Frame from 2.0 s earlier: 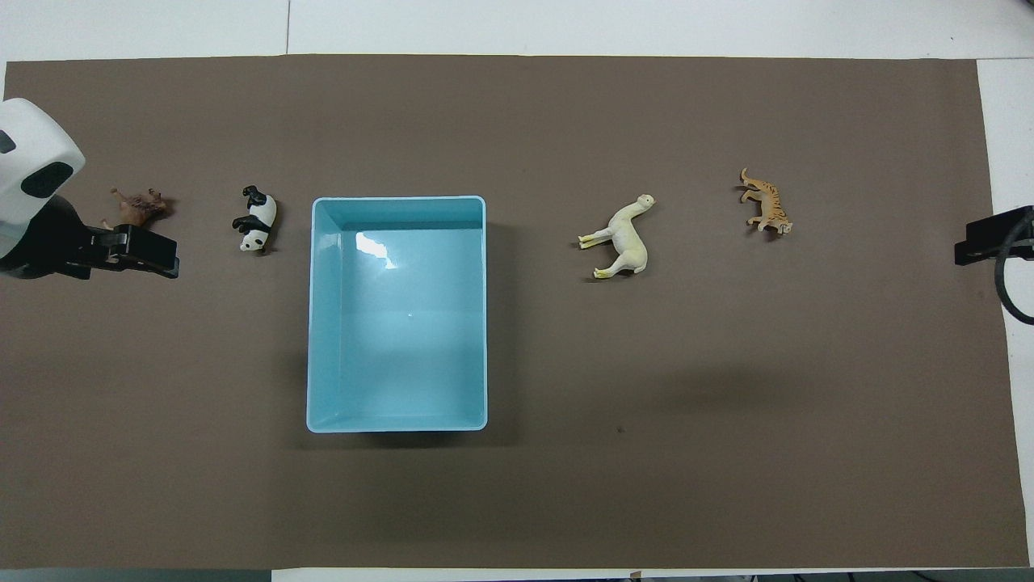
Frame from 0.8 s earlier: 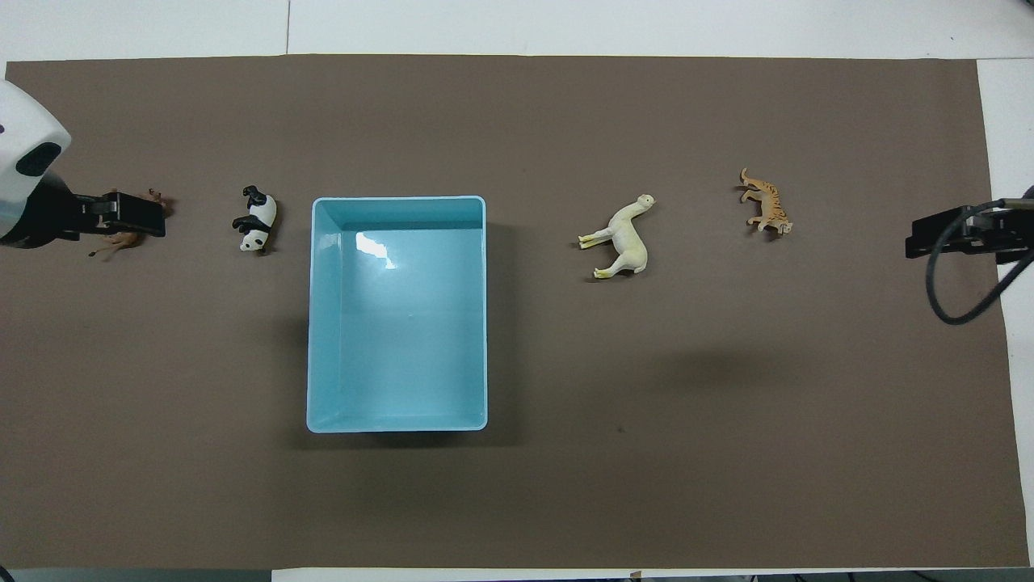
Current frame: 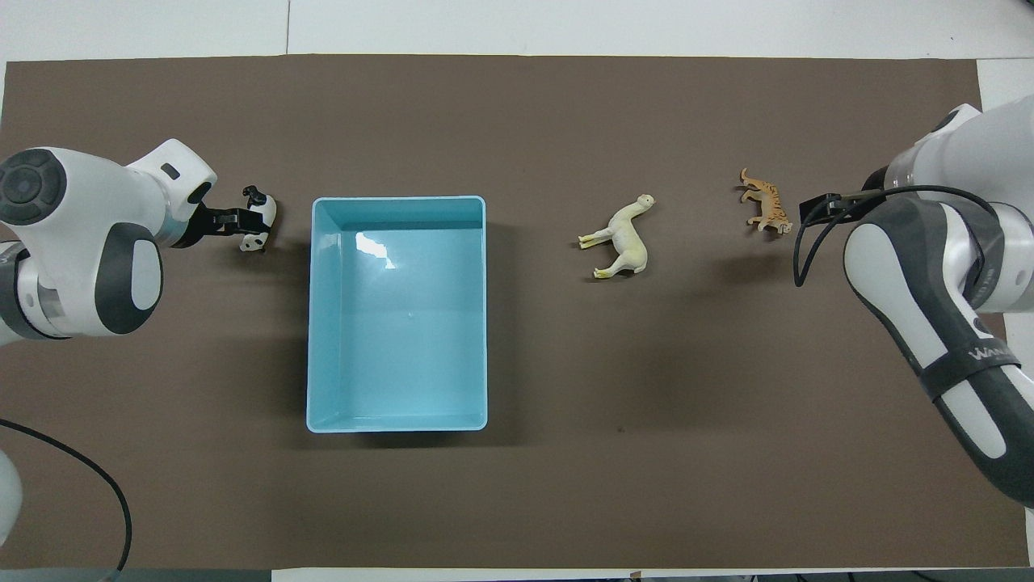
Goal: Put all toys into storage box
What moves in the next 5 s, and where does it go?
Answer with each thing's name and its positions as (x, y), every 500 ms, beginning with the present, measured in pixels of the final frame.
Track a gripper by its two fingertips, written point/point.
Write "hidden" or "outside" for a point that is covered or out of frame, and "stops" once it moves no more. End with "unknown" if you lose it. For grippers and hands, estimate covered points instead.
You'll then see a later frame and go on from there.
black and white toy panda: (255, 218) (255, 218) (255, 218) (254, 218) (248, 214) (223, 199) (348, 253) (390, 293) (397, 307) stops
orange toy tiger: (766, 204) (766, 204) (766, 204) (766, 204) (766, 204) (767, 204) (766, 198) (770, 178) (663, 186) (492, 234) (390, 292)
robot's left gripper: (251, 224)/(193, 227) (271, 222)/(216, 224) (274, 217)/(220, 219) (272, 220)/(230, 222) (264, 216)/(232, 218) (240, 201)/(203, 209) (372, 252)/(335, 265) (360, 247)/(298, 274) (180, 178)/(127, 222) (145, 163)/(90, 196) (136, 171)/(100, 219)
robot's right gripper: (871, 214)/(808, 219) (825, 206)/(766, 214) (808, 200)/(752, 212) (804, 199)/(749, 213) (802, 198)/(748, 212) (782, 200)/(761, 206) (777, 199)/(758, 204) (797, 174)/(777, 180) (693, 175)/(669, 176) (500, 238)/(476, 232) (393, 311)/(371, 306)

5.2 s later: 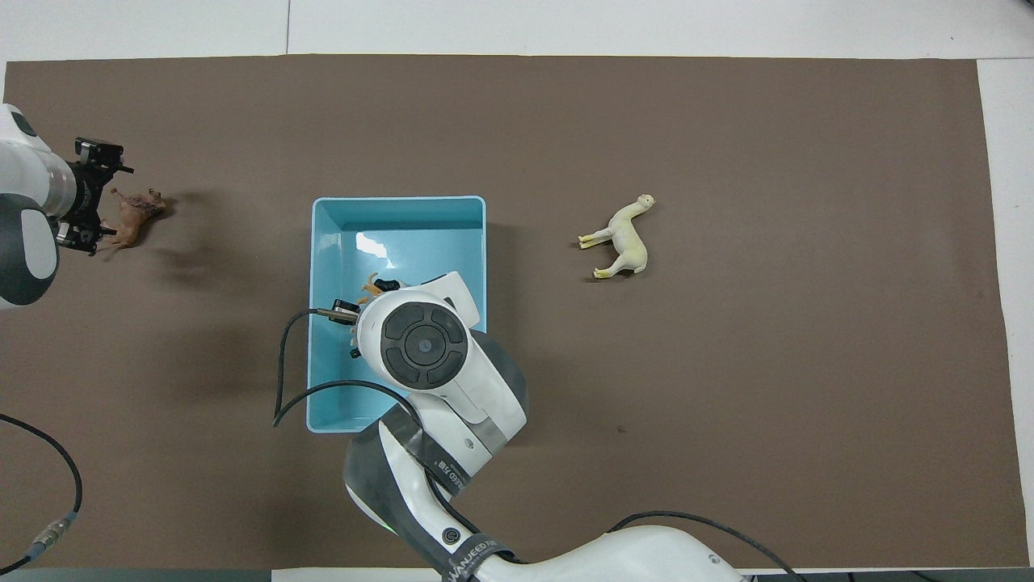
orange toy tiger: (373, 317) (365, 345) (360, 359) stops
brown toy lion: (134, 220) (134, 220) (133, 219) (130, 219) (132, 211) (173, 207) (297, 273) (402, 339) (410, 369) stops
cream toy llama: (622, 239) (622, 239) (622, 239) (622, 239) (622, 239) (622, 239) (622, 239) (622, 239) (621, 236) (592, 226) (418, 268)
robot's left gripper: (120, 169)/(106, 226) (123, 176)/(137, 232) (129, 177)/(146, 231) (134, 185)/(149, 229) (140, 190)/(146, 216) (200, 186)/(198, 218) (374, 264)/(366, 294) (387, 266)/(370, 320) (306, 238)/(278, 304) (208, 240)/(136, 278) (174, 265)/(93, 277)
robot's right gripper: (392, 324)/(368, 317) (425, 333)/(365, 306) (555, 247)/(491, 227) (649, 238)/(589, 234) (661, 256)/(604, 261) (666, 249)/(610, 257) (664, 252)/(608, 262) (654, 247)/(606, 256) (645, 250)/(617, 255) (634, 228)/(601, 232) (444, 287)/(406, 288)

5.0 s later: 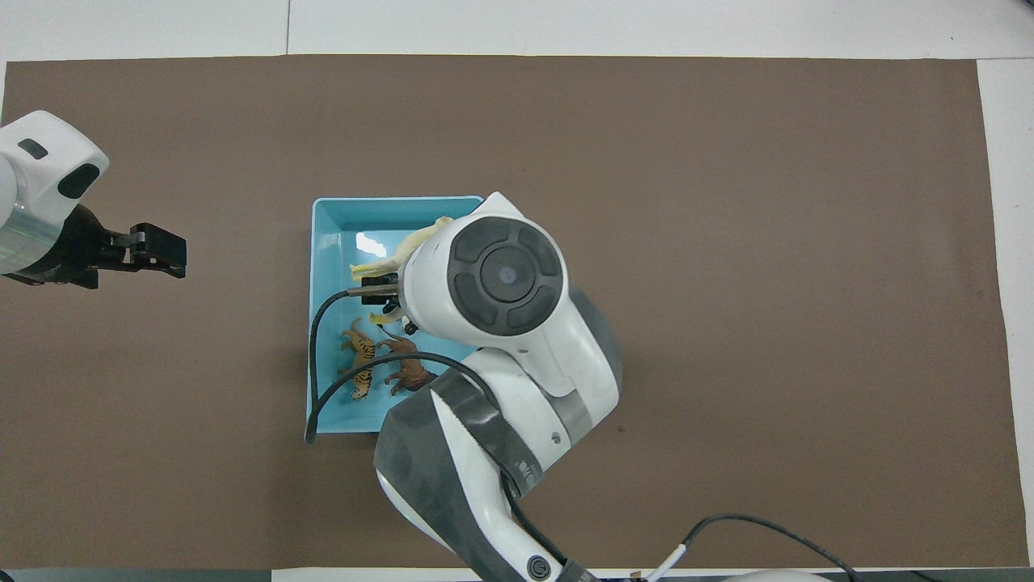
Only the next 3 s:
cream toy llama: (410, 270) (400, 324) (399, 344) stops
robot's left gripper: (175, 267)/(93, 278) (185, 281)/(103, 283) (187, 278)/(106, 279) (184, 273)/(102, 275) (188, 260)/(107, 262) (195, 252)/(114, 254) (194, 250)/(113, 252)
robot's right gripper: (439, 292)/(401, 293) (421, 339)/(379, 337) (489, 289)/(422, 265) (716, 208)/(645, 207) (916, 203)/(840, 210) (994, 260)/(909, 266) (1031, 265)/(937, 271)

